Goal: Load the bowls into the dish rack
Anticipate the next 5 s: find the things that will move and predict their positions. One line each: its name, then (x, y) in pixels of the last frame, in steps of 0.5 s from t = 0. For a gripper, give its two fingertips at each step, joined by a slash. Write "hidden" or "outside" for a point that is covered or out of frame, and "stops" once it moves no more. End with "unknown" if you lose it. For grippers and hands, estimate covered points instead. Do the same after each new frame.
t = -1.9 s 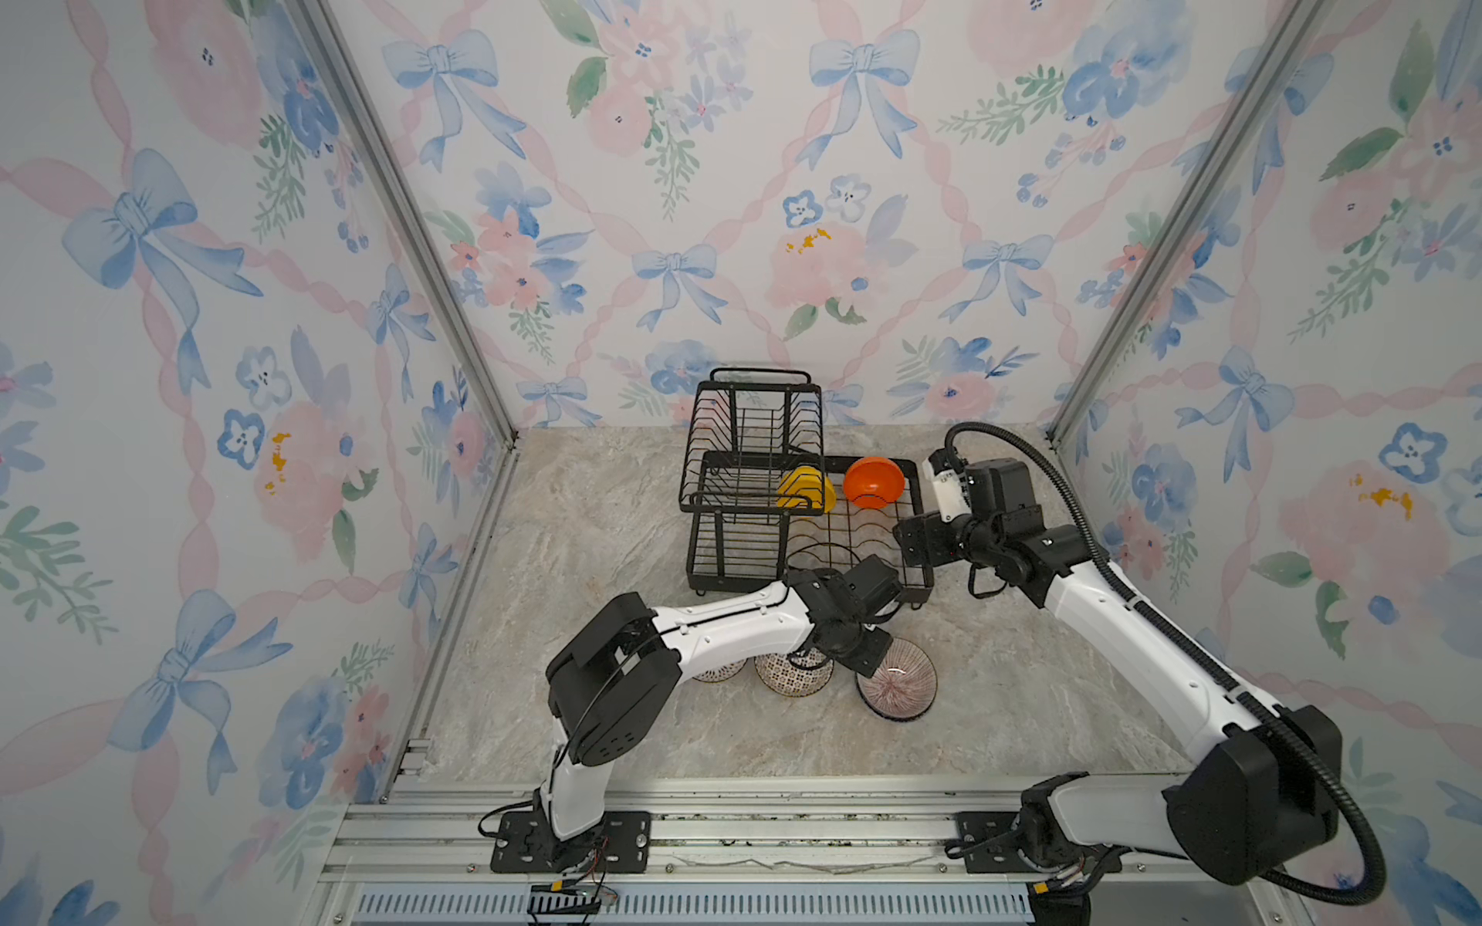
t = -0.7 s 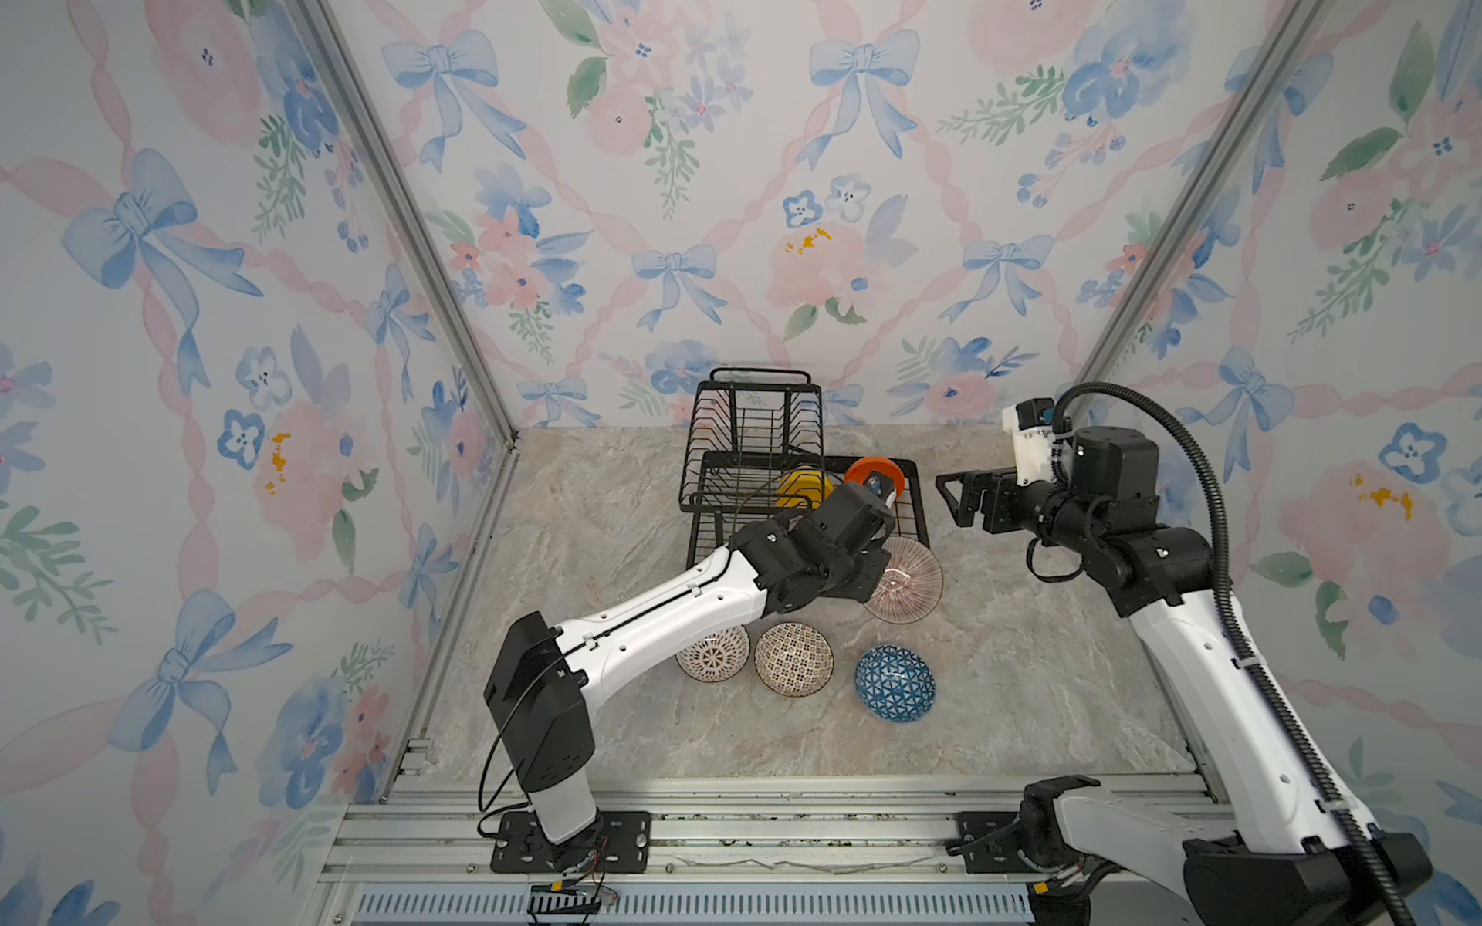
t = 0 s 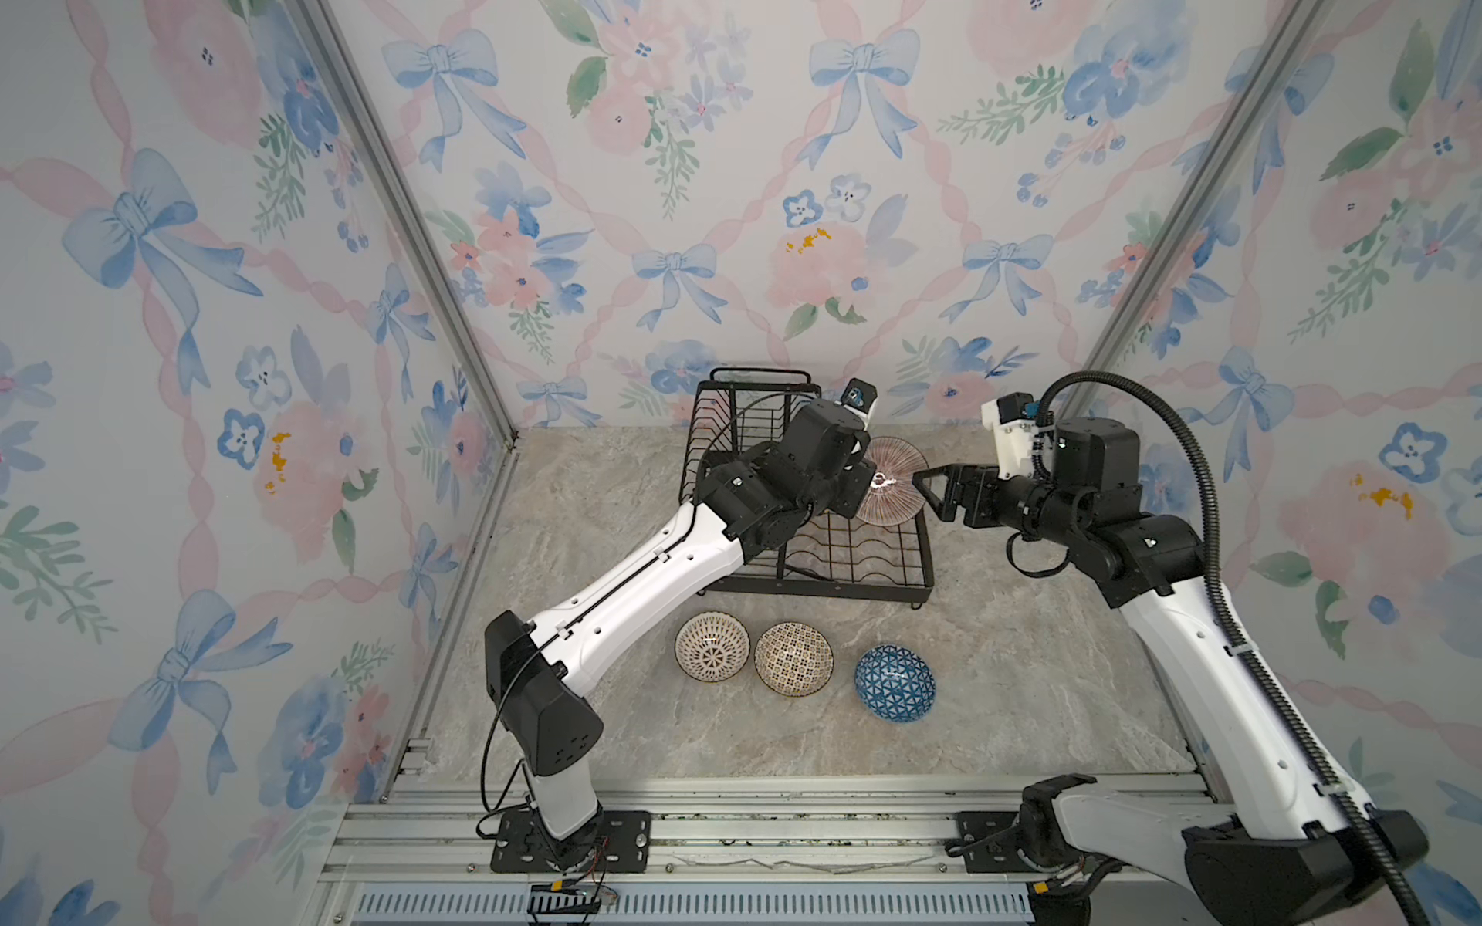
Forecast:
pink striped bowl: (885, 482) (885, 482) (886, 483) (888, 493) (891, 520) (886, 528) (873, 530) (859, 531) (843, 532) (822, 530) (809, 528)
robot's left gripper: (851, 459)/(853, 460) (853, 460)/(854, 461) (854, 458)/(856, 459) (827, 449)/(870, 472) (703, 457)/(770, 477) (657, 520)/(722, 530) (655, 524)/(719, 533) stops
robot's right gripper: (915, 478)/(960, 477) (905, 474)/(930, 476) (906, 480)/(912, 481) (909, 486)/(914, 486) (919, 508)/(925, 507) (916, 508)/(921, 505) (911, 506)/(915, 502) (897, 504)/(900, 500) (869, 504)/(871, 499) (855, 493)/(857, 489) (836, 486)/(838, 482)

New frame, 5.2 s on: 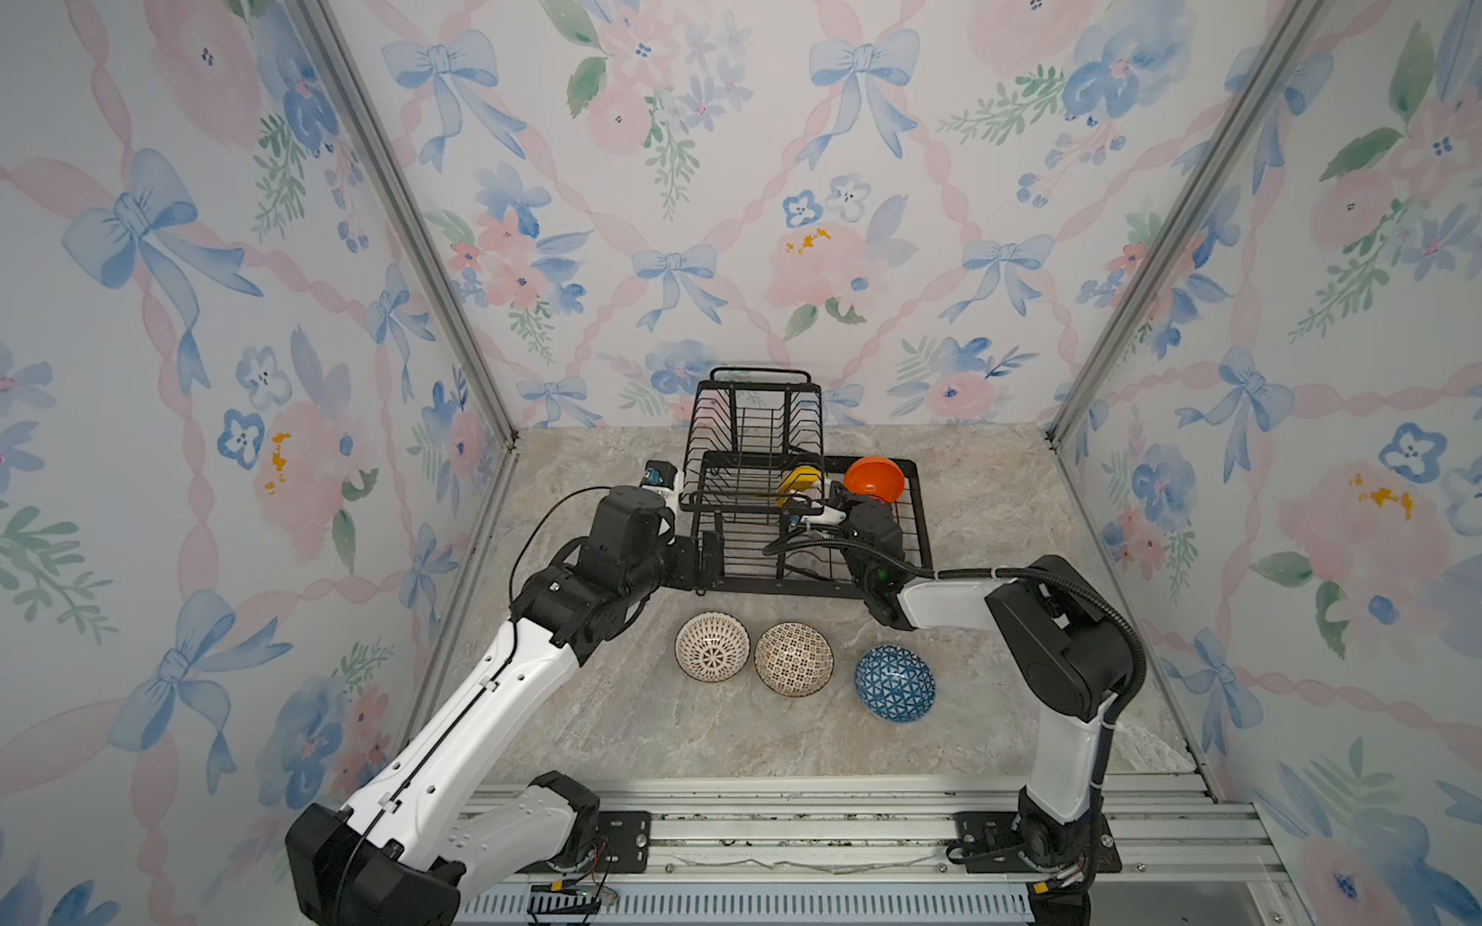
robot's left gripper: (660, 534)/(722, 543) (660, 534)/(722, 543) (662, 536)/(724, 545) (664, 537)/(725, 546) (666, 538)/(727, 547) (666, 538)/(727, 547) (664, 544)/(725, 553) (652, 567)/(713, 574) (643, 611)/(702, 613) (644, 642)/(699, 643) (660, 647)/(697, 646)
robot's right gripper: (832, 487)/(835, 483) (824, 486)/(826, 482) (822, 490)/(824, 487) (822, 492)/(825, 489) (815, 503)/(819, 499) (819, 504)/(850, 468) (838, 525)/(872, 483) (857, 531)/(892, 490) (876, 538)/(925, 496) (862, 560)/(917, 522) (864, 546)/(921, 518)

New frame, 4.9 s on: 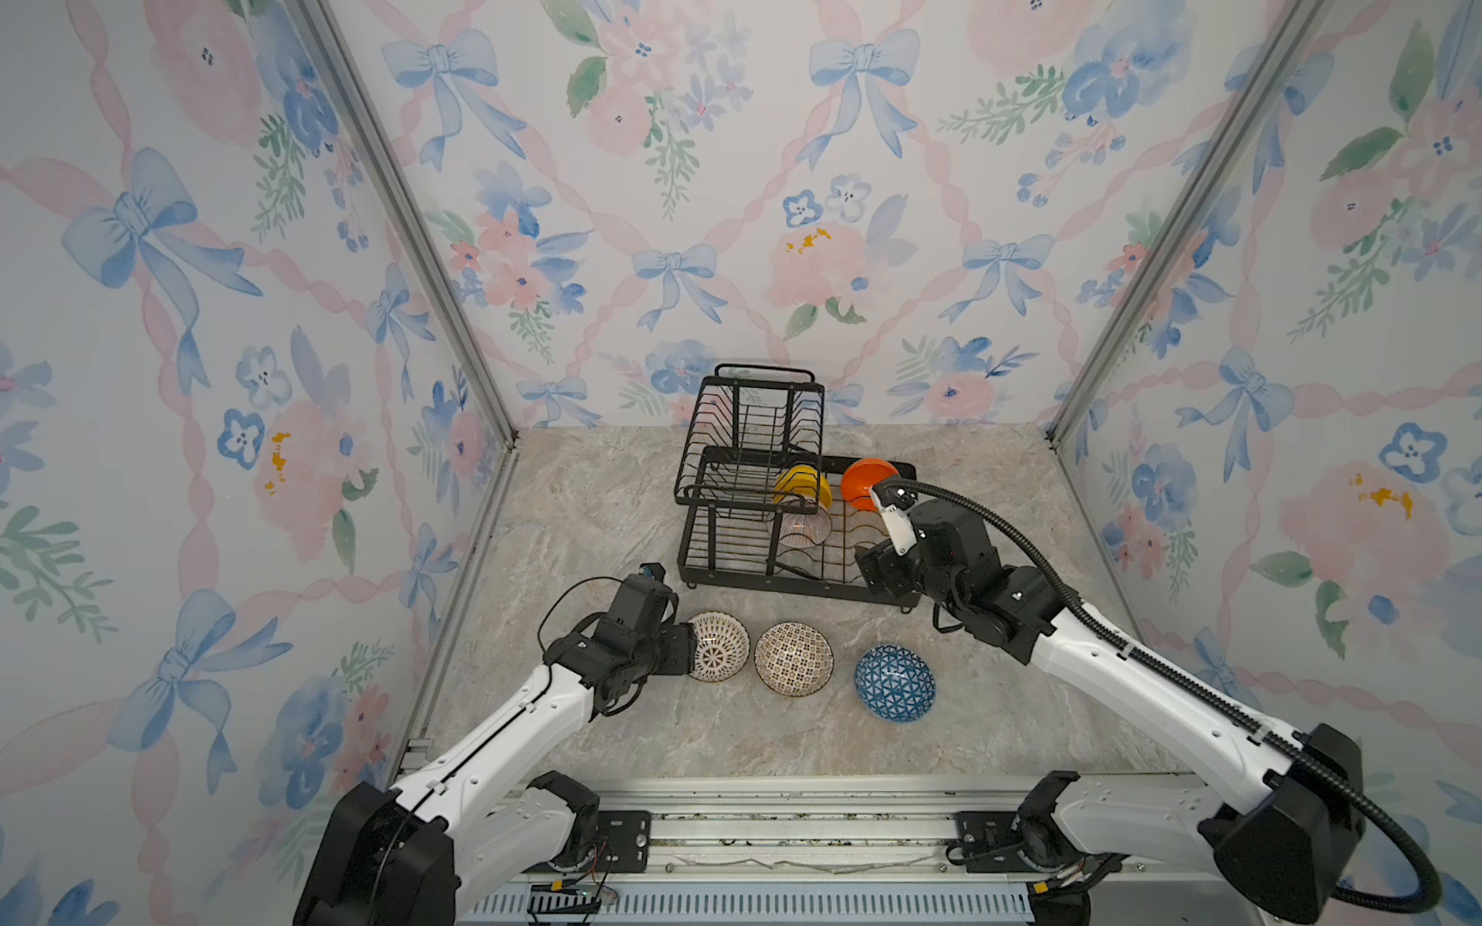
white lattice-patterned bowl: (711, 646) (711, 646) (711, 646) (709, 636) (722, 574) (763, 509) (809, 479) (830, 473) (839, 472) (850, 473) (872, 484)
robot's left gripper: (657, 644)/(696, 643) (665, 652)/(693, 651) (684, 649)/(691, 648) (682, 639)/(685, 639) (685, 569)/(688, 569) (734, 488)/(737, 489) (783, 457)/(787, 459) (805, 455)/(808, 457) (808, 451)/(811, 452) (809, 448)/(813, 449) (708, 422)/(773, 448)
robot's right gripper: (860, 548)/(917, 517) (872, 542)/(928, 516) (870, 540)/(925, 515) (870, 533)/(923, 508) (879, 512)/(935, 487) (883, 477)/(941, 449) (841, 463)/(899, 446) (845, 450)/(880, 447) (850, 456)/(870, 455) (858, 461)/(866, 461) (898, 473)/(905, 471)

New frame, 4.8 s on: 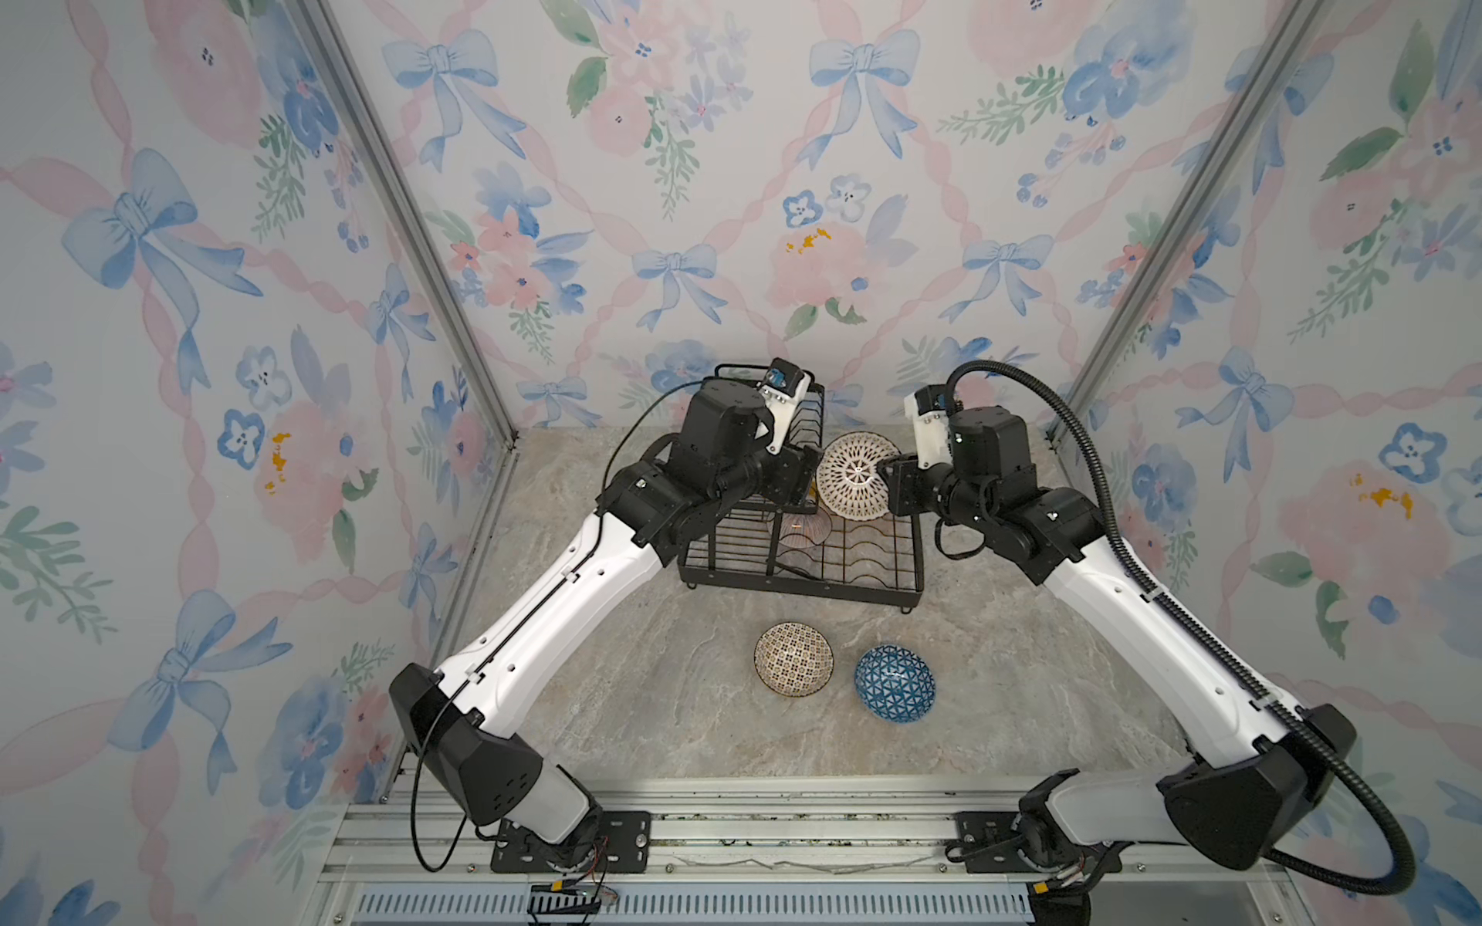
white lattice-patterned bowl: (861, 475) (882, 494) (880, 496) (871, 491) (871, 493) (868, 500) (868, 507) stops
robot's left gripper: (771, 429)/(821, 455) (666, 468)/(730, 488) (644, 515)/(706, 528) (643, 524)/(703, 536) (644, 526)/(704, 538) (643, 528)/(703, 539) (643, 529)/(702, 541) (644, 529)/(703, 541) (642, 528)/(702, 541) (643, 542)/(702, 553) (675, 584)/(731, 597)
robot's right gripper: (881, 465)/(889, 464) (908, 479)/(916, 476) (905, 474)/(911, 470) (892, 466)/(897, 462) (887, 480)/(891, 476) (887, 483)/(890, 478) (882, 491)/(885, 487) (881, 497)/(884, 492) (875, 503)/(888, 485) (881, 497)/(920, 458) (889, 489)/(948, 461)

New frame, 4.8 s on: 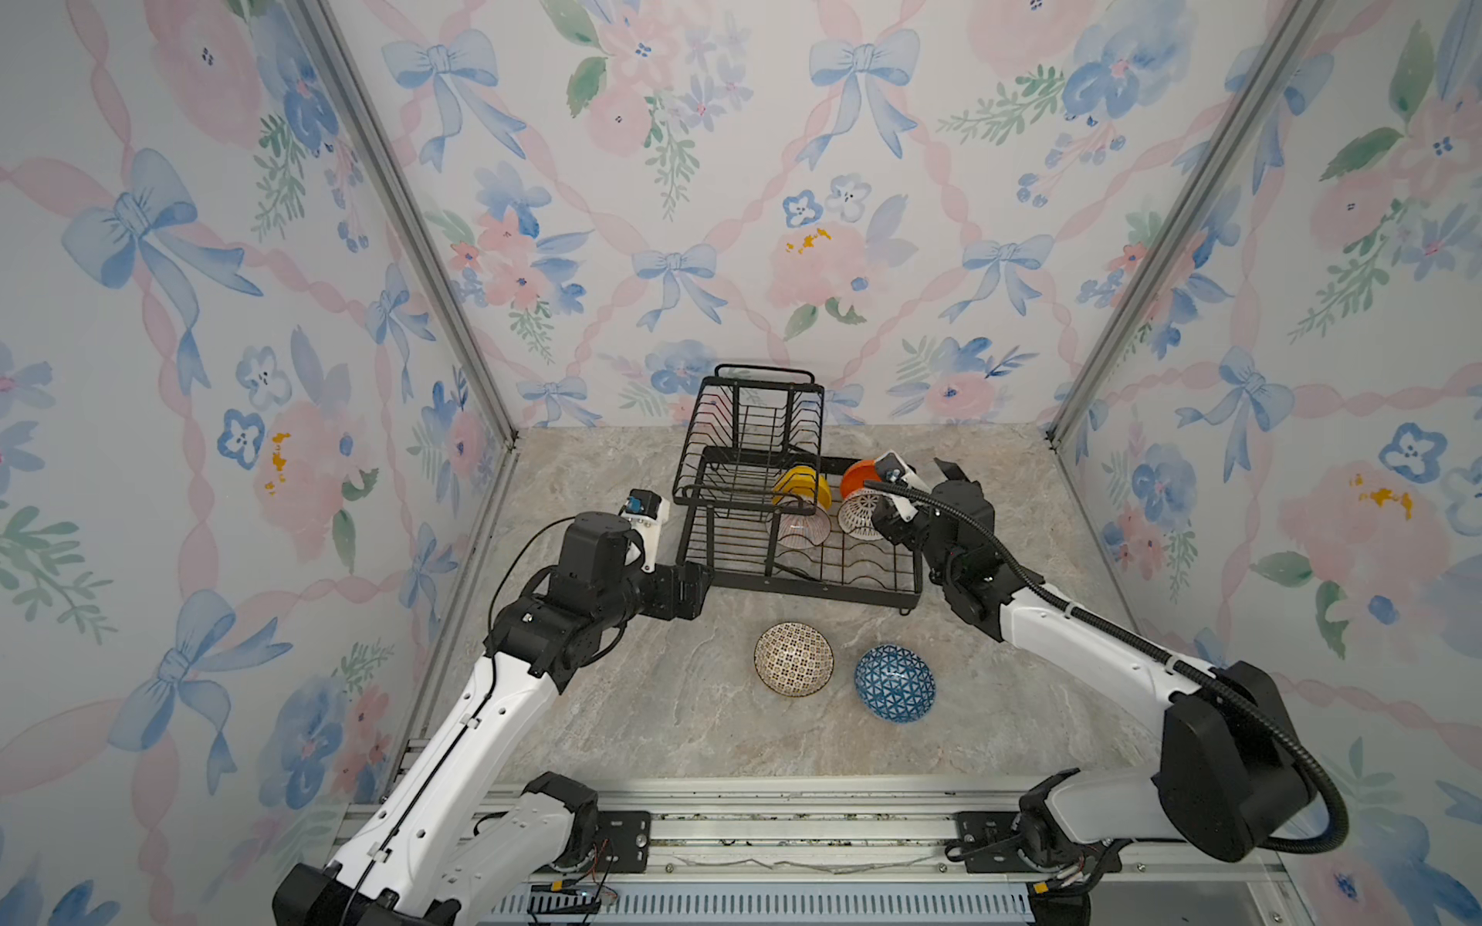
brown patterned bowl: (792, 660) (792, 660) (792, 660) (792, 660) (794, 662) (791, 671) (790, 672) (790, 651) (799, 595) (816, 527) (828, 492)
robot's left gripper: (656, 564)/(713, 574) (692, 610)/(747, 623) (724, 641)/(777, 652) (739, 660)/(787, 671) (752, 667)/(776, 672) (765, 668)/(767, 669) (764, 668)/(766, 668) (758, 656)/(760, 656) (773, 586)/(775, 587) (788, 495)/(791, 496) (796, 468)/(798, 469)
robot's right gripper: (885, 496)/(937, 462) (892, 512)/(951, 491) (888, 527)/(944, 505) (882, 533)/(937, 512) (882, 535)/(937, 513) (883, 536)/(937, 514) (885, 537)/(939, 515) (886, 542)/(941, 520) (888, 530)/(944, 508) (911, 496)/(972, 475) (923, 466)/(987, 447)

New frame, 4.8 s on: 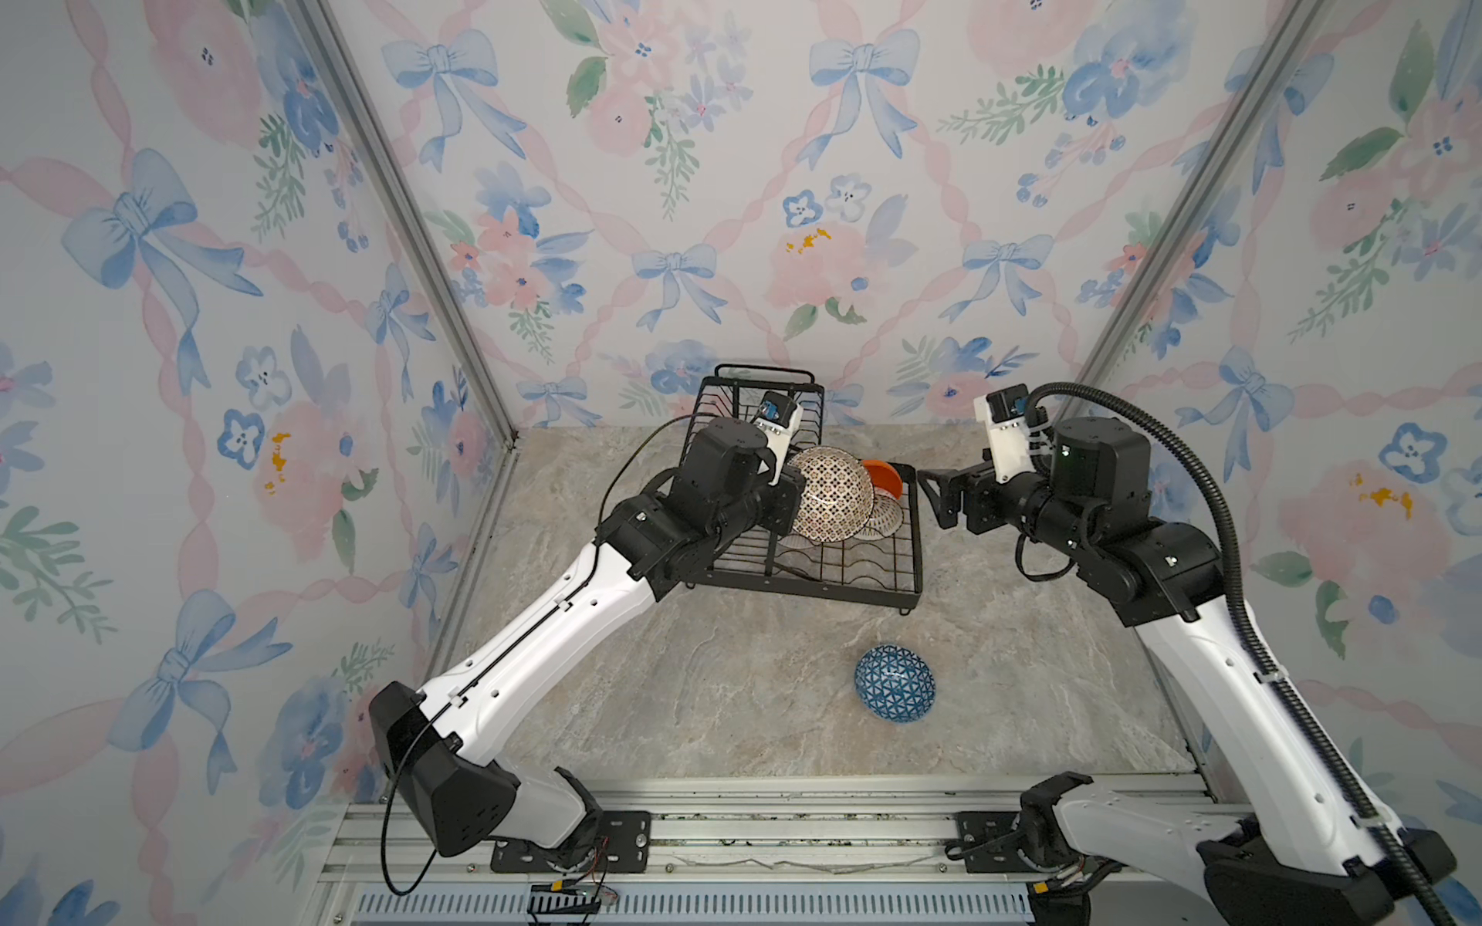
brown patterned bowl: (827, 495) (831, 487) (834, 478) (836, 475) (841, 475) (857, 478) (873, 492) (885, 519) (873, 542) (853, 550) (832, 553)
robot's left gripper: (794, 472)/(796, 473) (797, 452)/(799, 453) (802, 460)/(804, 461) (804, 452)/(806, 453) (811, 454)/(814, 455) (825, 453)/(827, 454) (806, 437)/(847, 459) (724, 454)/(785, 476) (687, 501)/(747, 516) (681, 508)/(740, 521) (678, 513)/(737, 526)
robot's right gripper: (922, 473)/(986, 453) (903, 464)/(965, 444) (862, 467)/(919, 447) (855, 467)/(904, 453) (860, 466)/(889, 460) (876, 465)/(885, 463) (897, 478)/(903, 476) (912, 504)/(918, 501) (888, 511)/(892, 506) (872, 517)/(875, 512) (858, 520)/(860, 516)

